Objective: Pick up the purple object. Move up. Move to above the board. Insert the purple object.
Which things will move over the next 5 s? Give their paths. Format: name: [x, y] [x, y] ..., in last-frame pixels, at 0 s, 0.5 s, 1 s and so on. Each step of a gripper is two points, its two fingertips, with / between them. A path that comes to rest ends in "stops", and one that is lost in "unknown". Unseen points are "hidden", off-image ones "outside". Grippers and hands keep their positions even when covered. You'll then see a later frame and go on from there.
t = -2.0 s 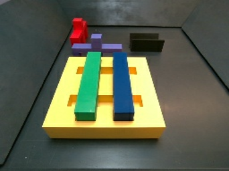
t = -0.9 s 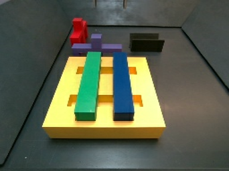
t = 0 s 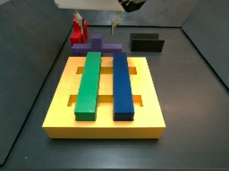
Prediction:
purple three-legged block: [97, 49] [97, 49] [96, 47] [96, 45] [95, 41] [94, 25] [94, 9] [95, 1] [100, 3] [104, 5] [105, 18]
robot gripper: [83, 34]/[113, 35] [81, 41]/[109, 42] [84, 40]/[107, 41] [86, 39]/[104, 40] [89, 39]/[102, 39] outside outside outside outside outside outside

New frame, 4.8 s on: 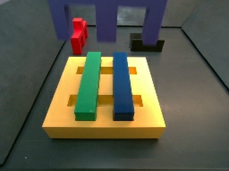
purple three-legged block: [107, 6] [101, 36] [96, 66] [105, 75] [105, 80] [103, 84] stops
robot gripper: outside outside [81, 54]/[107, 54] [92, 64]/[117, 64] [93, 70]/[117, 70] [92, 75]/[115, 75] [95, 75]/[117, 76] [94, 76]/[116, 76] [91, 77]/[114, 77] [91, 76]/[114, 77] [93, 76]/[116, 76]

